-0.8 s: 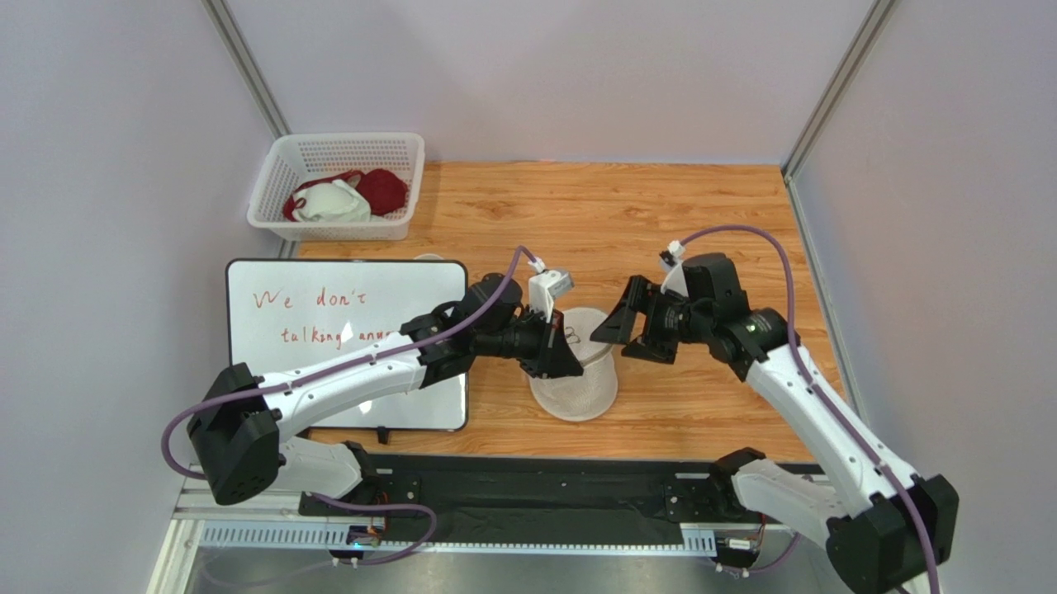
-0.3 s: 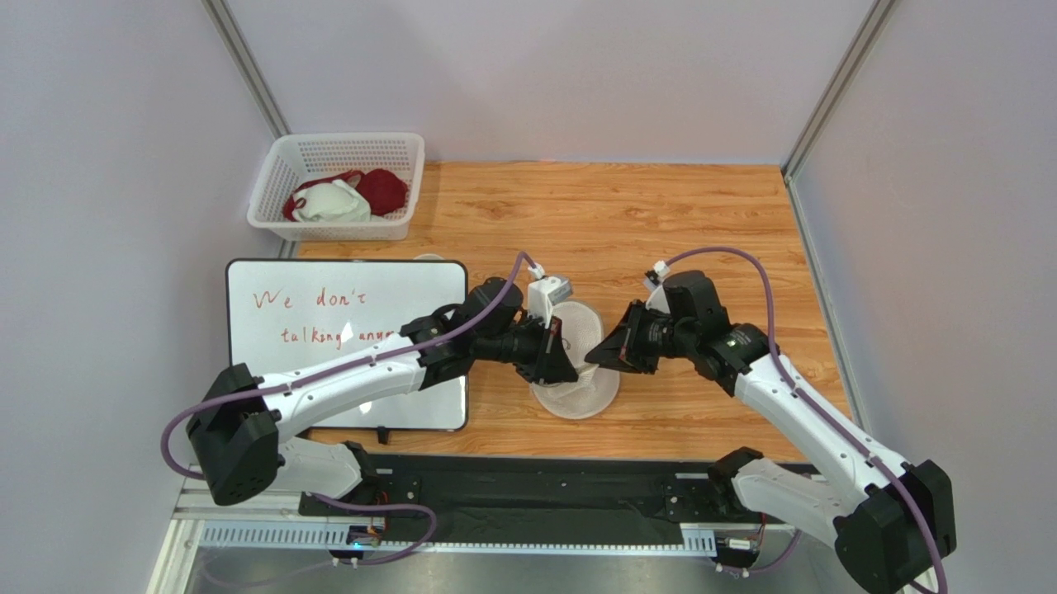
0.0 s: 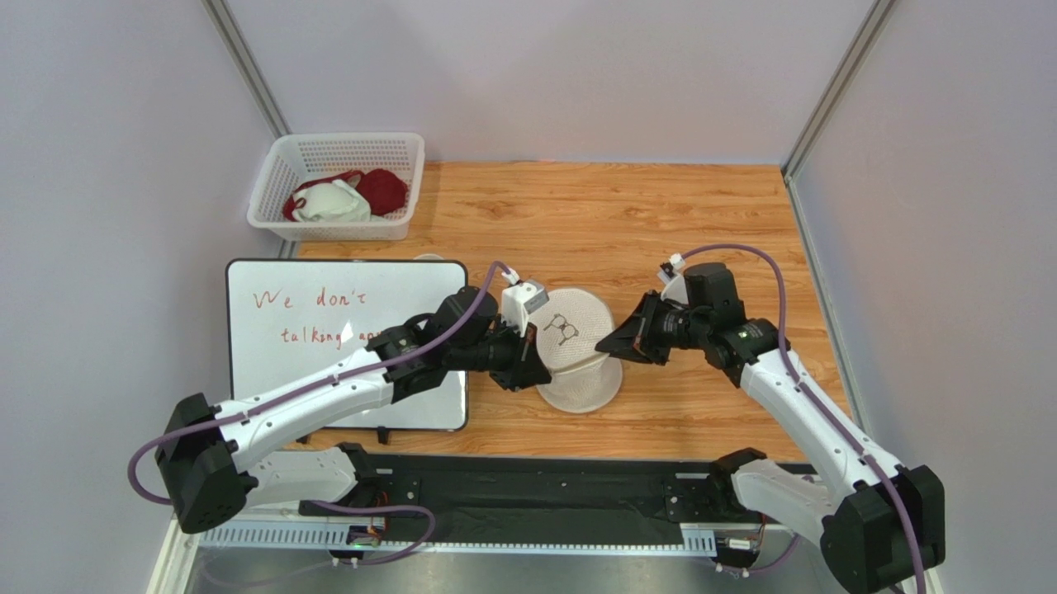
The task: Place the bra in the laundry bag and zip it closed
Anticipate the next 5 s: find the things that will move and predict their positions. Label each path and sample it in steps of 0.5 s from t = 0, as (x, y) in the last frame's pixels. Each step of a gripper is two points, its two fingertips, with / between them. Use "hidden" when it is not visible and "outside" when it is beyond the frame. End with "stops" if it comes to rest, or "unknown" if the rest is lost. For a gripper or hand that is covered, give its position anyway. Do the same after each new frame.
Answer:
round white mesh laundry bag: (576, 350) (586, 367) (589, 377) (582, 379) (579, 378) (582, 367) (579, 361) (588, 323) (589, 282) stops
robot's left gripper: (550, 378)/(550, 378) (567, 377)/(567, 377) (579, 373)/(579, 373) (576, 367)/(576, 367) (579, 371)/(579, 371) (571, 376)/(571, 376) (548, 373)/(548, 373) (536, 366)/(546, 373) (516, 363)/(525, 373) (488, 382)/(497, 393) (472, 389)/(483, 402)
robot's right gripper: (600, 348)/(600, 348) (577, 327)/(601, 342) (587, 356)/(612, 370) (599, 357)/(630, 373) (593, 352)/(607, 375) (608, 349)/(608, 349) (607, 351)/(608, 351) (602, 322)/(602, 322) (601, 216)/(601, 217) (595, 270)/(609, 294) (617, 281)/(660, 296)

